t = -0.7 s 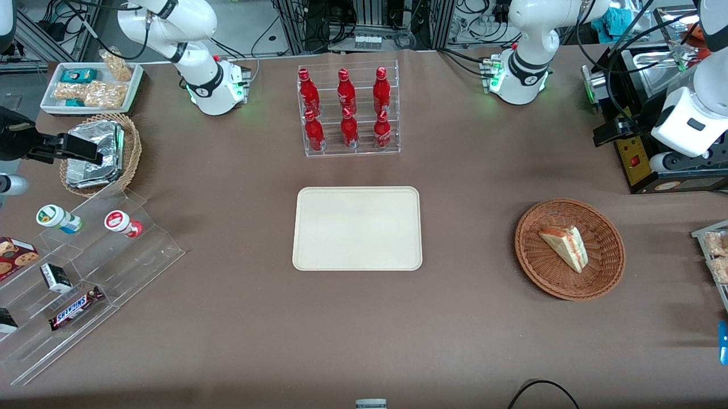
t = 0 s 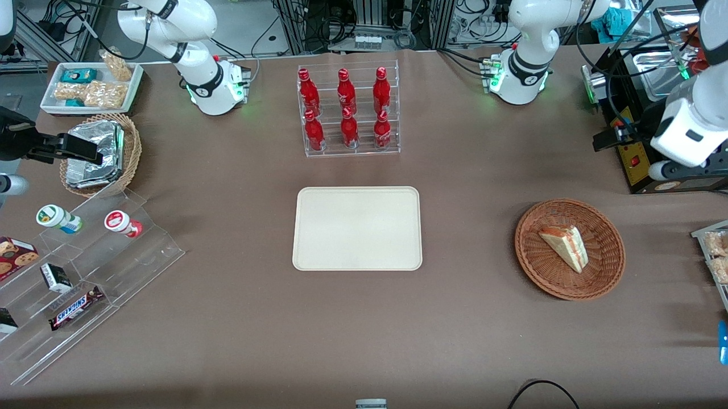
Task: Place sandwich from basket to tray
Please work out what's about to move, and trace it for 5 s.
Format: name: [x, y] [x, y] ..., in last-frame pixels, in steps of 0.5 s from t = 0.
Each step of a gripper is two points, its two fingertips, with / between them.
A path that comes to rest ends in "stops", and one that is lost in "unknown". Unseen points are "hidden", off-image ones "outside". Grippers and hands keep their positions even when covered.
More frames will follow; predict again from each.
wrapped triangular sandwich: [566, 247] [566, 247] [566, 247] [566, 247] [566, 247] [566, 247] [566, 247] [566, 248] [528, 241] [445, 225] [386, 216]
gripper: [596, 147]/[640, 137] [598, 196]/[634, 183] [585, 227]/[612, 211] [582, 234]/[604, 214] [575, 246]/[595, 225] [560, 247]/[581, 226] [560, 245]/[573, 232] [567, 243]/[570, 239] [537, 233]/[542, 230] [437, 206]/[443, 205] [381, 197]/[388, 196]

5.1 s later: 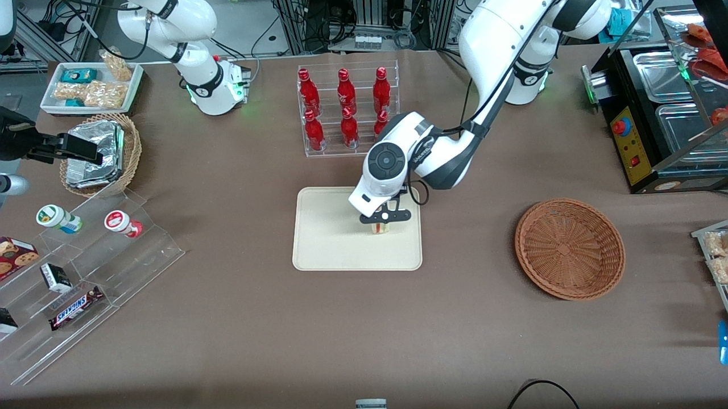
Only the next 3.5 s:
wrapped triangular sandwich: [378, 215] [367, 214] stops
gripper: [376, 197]/[384, 197] [361, 196]/[370, 196] [351, 206]/[374, 206] [378, 210]/[413, 207] [485, 197]/[526, 192] [591, 162]/[636, 157] [601, 141]/[648, 137] [598, 145]/[644, 141]

